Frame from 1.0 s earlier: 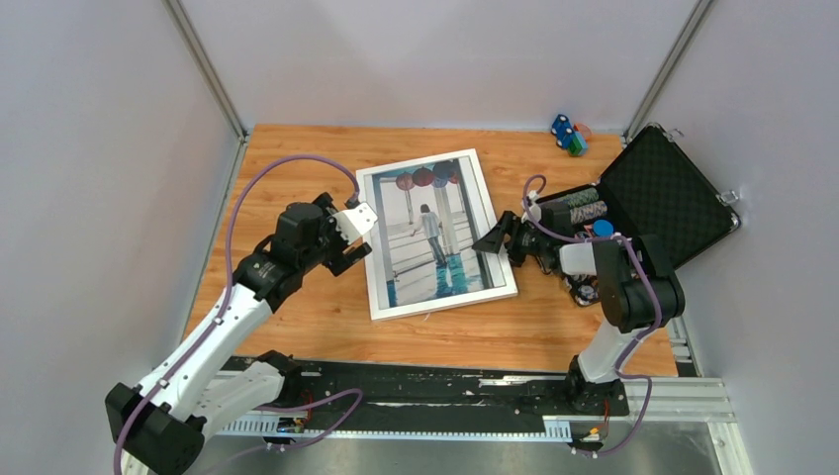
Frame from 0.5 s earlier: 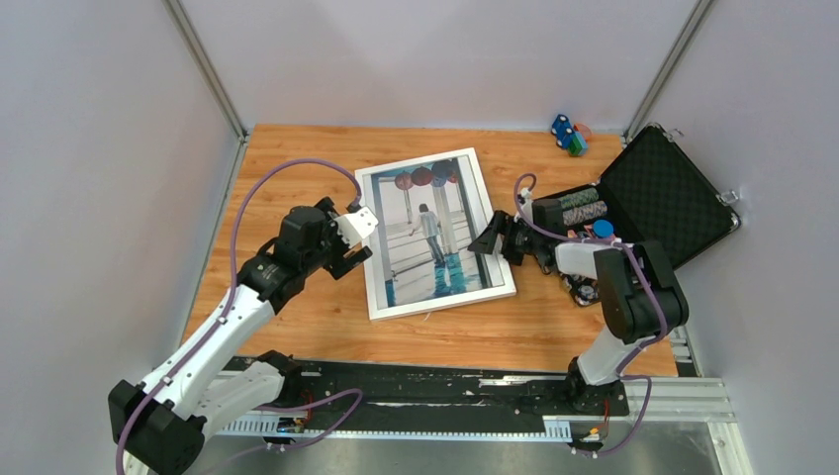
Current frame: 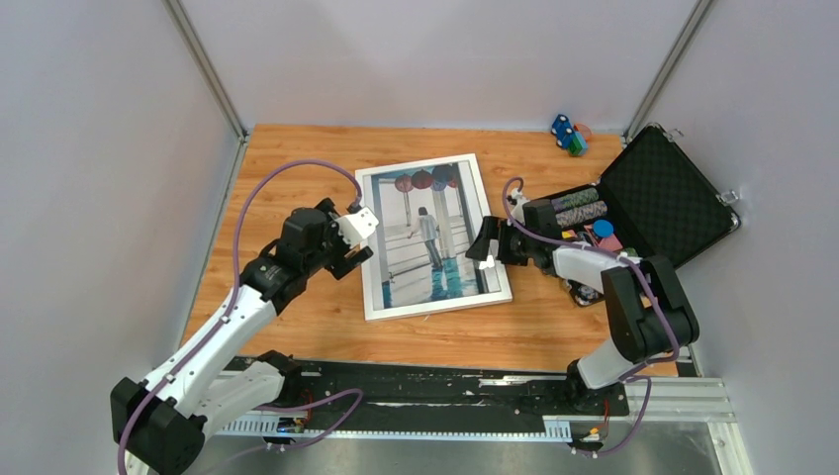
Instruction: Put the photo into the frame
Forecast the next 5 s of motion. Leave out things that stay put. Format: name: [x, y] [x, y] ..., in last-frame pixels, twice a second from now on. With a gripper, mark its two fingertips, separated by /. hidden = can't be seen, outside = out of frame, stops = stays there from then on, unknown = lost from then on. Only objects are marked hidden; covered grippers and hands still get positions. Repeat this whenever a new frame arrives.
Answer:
robot's left gripper: [326, 221]/[352, 251] [330, 235]/[356, 261] [320, 234]/[349, 254] [324, 237]/[352, 250] [341, 228]/[366, 238] [351, 216]/[374, 224] [358, 211]/[379, 221] [350, 207]/[375, 214] [307, 182]/[340, 193] [276, 194]/[317, 205] [282, 217]/[321, 229]
robot's right gripper: [466, 254]/[494, 257] [467, 253]/[494, 256] [465, 252]/[492, 254] [459, 255]/[487, 253] [457, 256]/[485, 254] [458, 255]/[486, 251] [460, 254]/[488, 248] [472, 235]/[503, 231] [513, 202]/[550, 199] [541, 212]/[584, 209] [546, 222]/[589, 219]

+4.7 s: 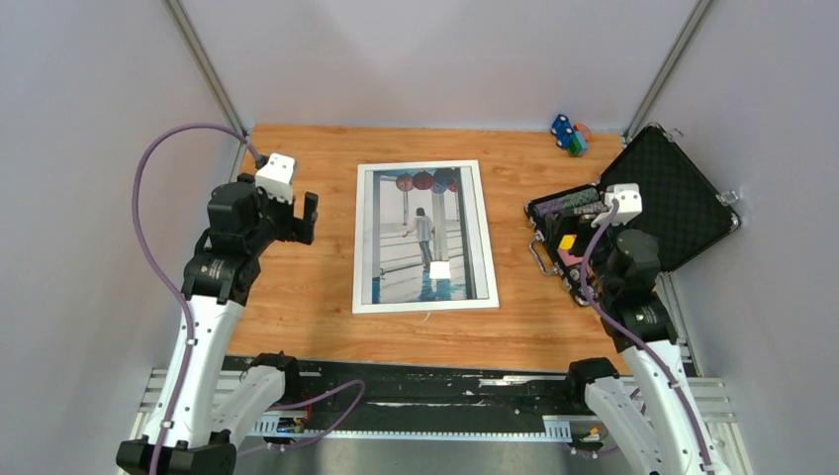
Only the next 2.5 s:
robot's left gripper: [275, 201]/[316, 213] [281, 224]/[320, 236] [276, 220]/[316, 229] stops
robot's right gripper: [546, 216]/[590, 214] [546, 225]/[589, 222] [550, 227]/[593, 225] [556, 225]/[600, 225] stops

